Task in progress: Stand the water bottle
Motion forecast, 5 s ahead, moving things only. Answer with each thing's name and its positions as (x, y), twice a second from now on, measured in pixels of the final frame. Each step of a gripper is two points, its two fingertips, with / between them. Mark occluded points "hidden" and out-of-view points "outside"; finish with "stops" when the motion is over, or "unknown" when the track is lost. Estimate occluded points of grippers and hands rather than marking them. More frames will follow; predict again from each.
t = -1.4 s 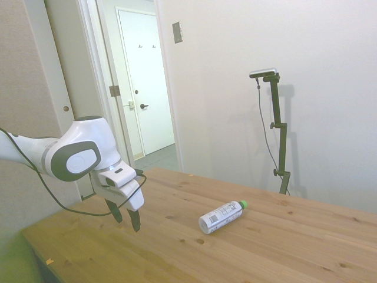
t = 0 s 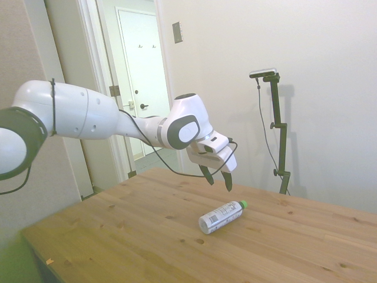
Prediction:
white bottle with green cap: (222, 216) (222, 216) (222, 216) (222, 217) (223, 217) (223, 217) (215, 205) (205, 190) (194, 175) (192, 175) (191, 178)
gripper: (230, 188)/(215, 183) (246, 196)/(231, 190) (248, 207)/(234, 200) (251, 210)/(236, 203) (249, 211)/(237, 206) (247, 211)/(241, 208) (236, 183)/(231, 181) (211, 155)/(207, 155) (197, 151)/(193, 151) (196, 152)/(192, 151) (193, 157)/(189, 156)

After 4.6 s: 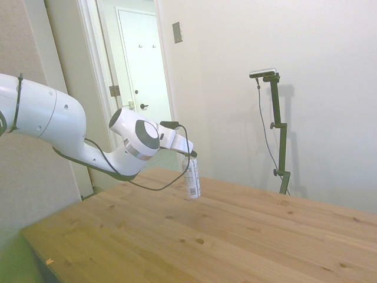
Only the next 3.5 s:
white bottle with green cap: (191, 176) (191, 178) (191, 182) stops
gripper: (195, 154)/(191, 153) (193, 157)/(189, 156) (194, 162)/(190, 161) (194, 164)/(190, 163) (195, 164)/(189, 163) (191, 156)/(179, 152) (180, 144)/(167, 141) (173, 143)/(158, 141)

